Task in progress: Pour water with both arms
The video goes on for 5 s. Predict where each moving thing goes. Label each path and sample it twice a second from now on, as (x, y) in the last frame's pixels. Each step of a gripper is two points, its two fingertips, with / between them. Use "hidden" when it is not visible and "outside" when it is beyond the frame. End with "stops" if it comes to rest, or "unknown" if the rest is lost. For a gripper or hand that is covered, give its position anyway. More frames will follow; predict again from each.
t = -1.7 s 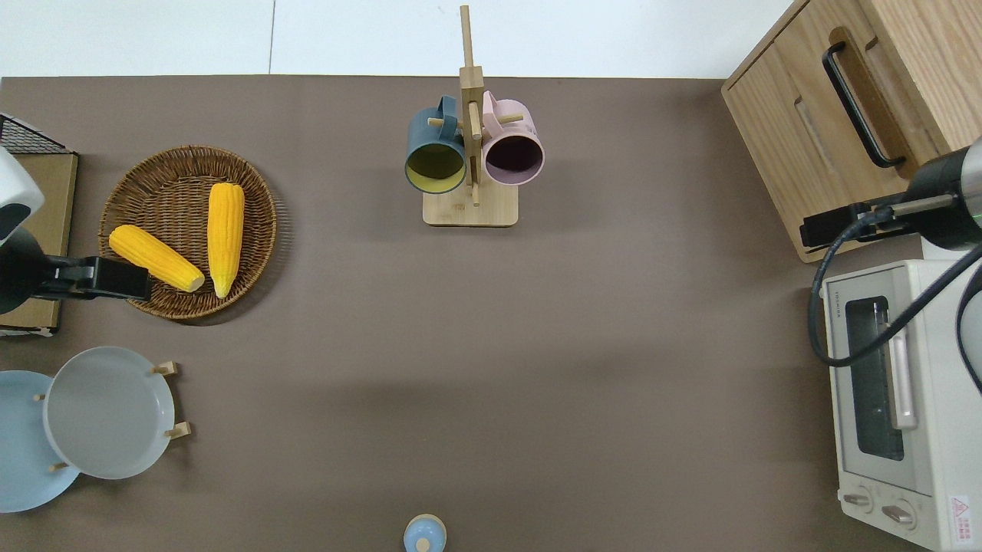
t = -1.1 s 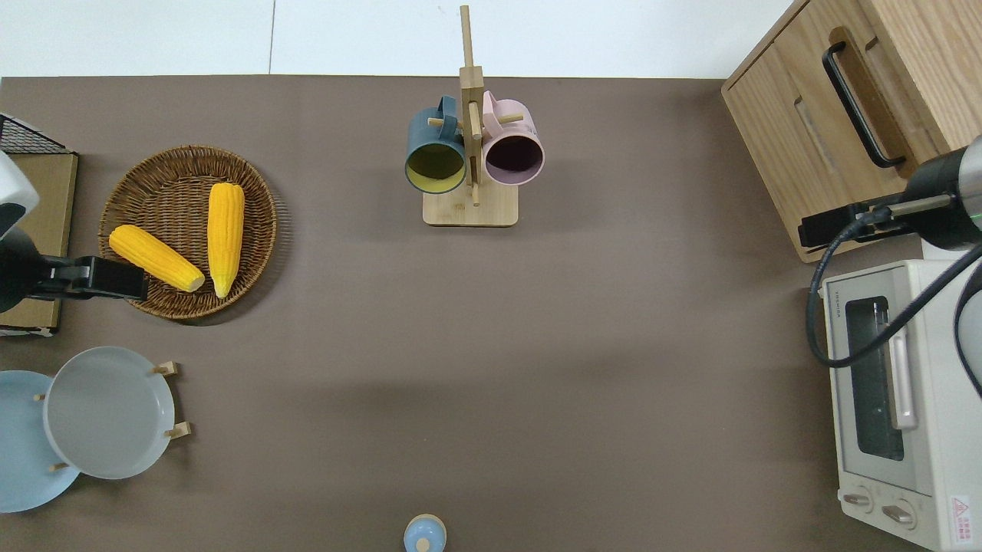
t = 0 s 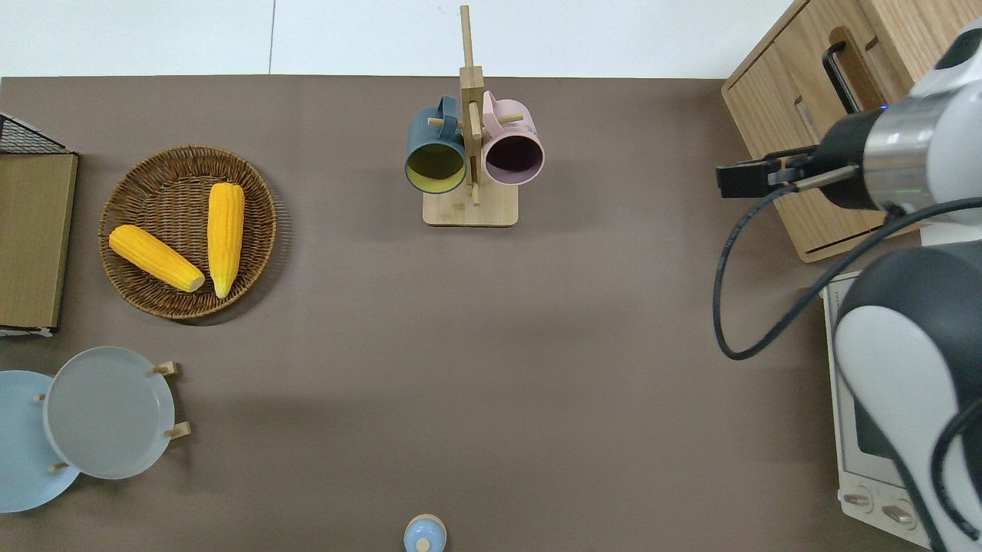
right gripper: (720, 172)/(723, 192) (609, 180)/(615, 203) (576, 178)/(584, 199) (552, 172)/(563, 190) (532, 159)/(549, 172) (527, 155)/(549, 159) (526, 153)/(548, 152) (529, 154)/(543, 153) stops

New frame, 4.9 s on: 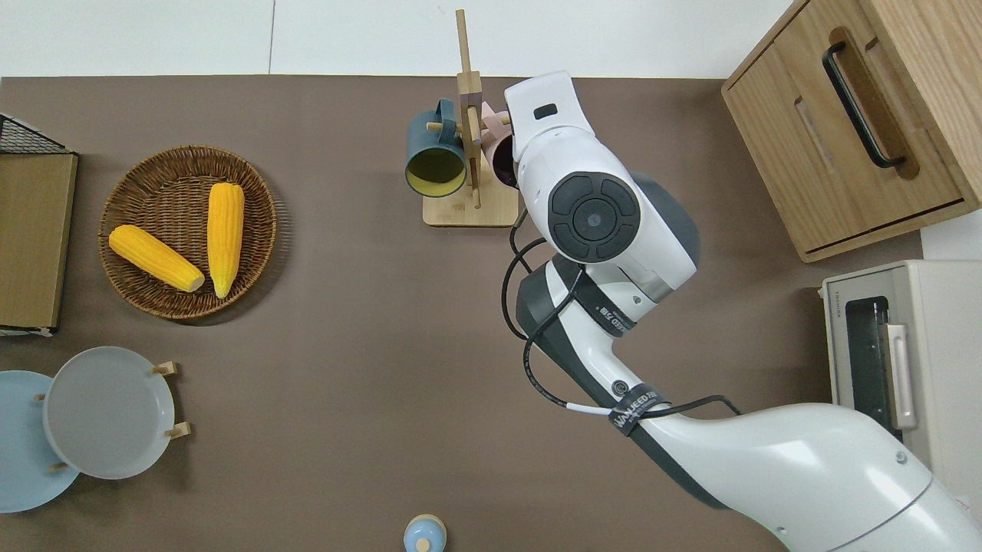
pink mug: (511, 147) (511, 146) (511, 146) (512, 145) (517, 143) (527, 137) (561, 134) (597, 131) (632, 132) (662, 156) (672, 197)
right gripper: (534, 156)/(543, 155) (534, 156)/(543, 155) (534, 156)/(543, 155) (535, 155)/(545, 154) (541, 151)/(551, 150) (552, 145)/(561, 143) (586, 142)/(595, 140) (622, 140)/(632, 137) (658, 141)/(667, 138) (688, 161)/(698, 158) (701, 199)/(710, 196)

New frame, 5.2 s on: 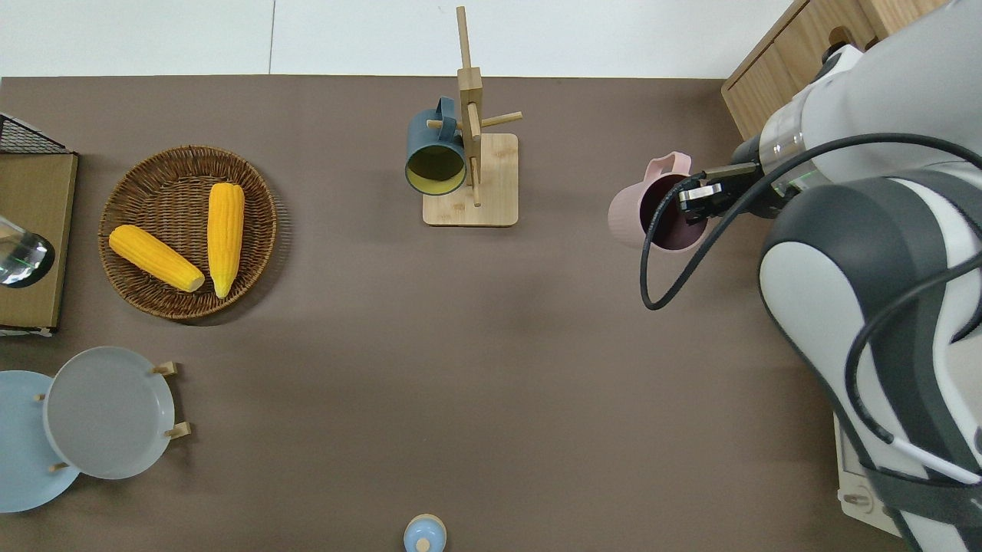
pink mug: (657, 205) (567, 240) (465, 270) (385, 285) (332, 299) (319, 312) (310, 318) (308, 312) stops
white and clear water bottle: (5, 245) (33, 283) (66, 337) (97, 356) (115, 366) (116, 366) (118, 366) (119, 366) (143, 366) (186, 366) (229, 365)
left gripper: outside (49, 309)/(60, 270) (95, 373)/(112, 340) (125, 392)/(142, 361) (143, 403)/(160, 373) (144, 403)/(161, 373) (145, 403)/(162, 373) (147, 403)/(164, 373) (168, 404)/(186, 373) (207, 405)/(228, 374) (246, 406)/(270, 375)
right gripper: (687, 207)/(697, 205) (596, 240)/(605, 240) (489, 273)/(499, 274) (405, 293)/(414, 296) (348, 310)/(358, 313) (334, 321)/(343, 324) (323, 328)/(332, 331) (318, 322)/(331, 327) (376, 295)/(391, 303) (489, 254)/(502, 266) (602, 213)/(613, 228)

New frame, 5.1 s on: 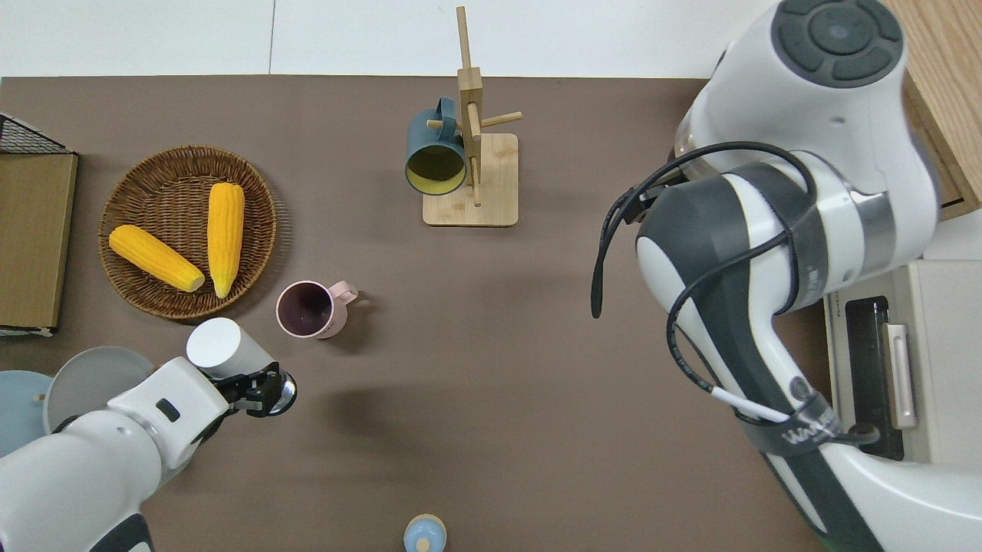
white and clear water bottle: (241, 365) (268, 373) (282, 378) (287, 387) (286, 389) (285, 391) (284, 397) (289, 394) stops
left gripper: (256, 406)/(281, 376) (283, 414)/(306, 387) (293, 412)/(317, 390) (301, 406)/(321, 392) (302, 403)/(321, 389) (303, 399)/(322, 387) (304, 403)/(323, 390) (309, 397)/(327, 384) (313, 387)/(331, 373) stops
right gripper: (632, 202)/(643, 218) (709, 188)/(717, 206) (798, 199)/(803, 219) (813, 221)/(816, 241) (808, 226)/(811, 246) (804, 230)/(807, 250) stops

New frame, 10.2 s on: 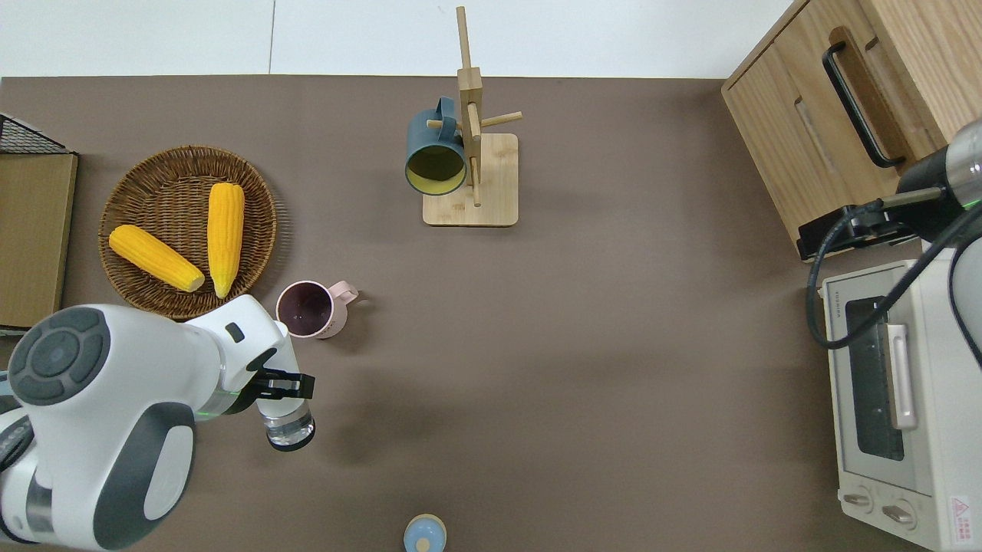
white and clear water bottle: (276, 385) (250, 369) (225, 354) (147, 307) (49, 244) hidden hidden hidden hidden hidden hidden
left gripper: (295, 400)/(315, 385) (269, 393)/(288, 372) (243, 385)/(262, 359) (173, 341)/(190, 313) (71, 271)/(84, 238) outside outside outside outside outside outside

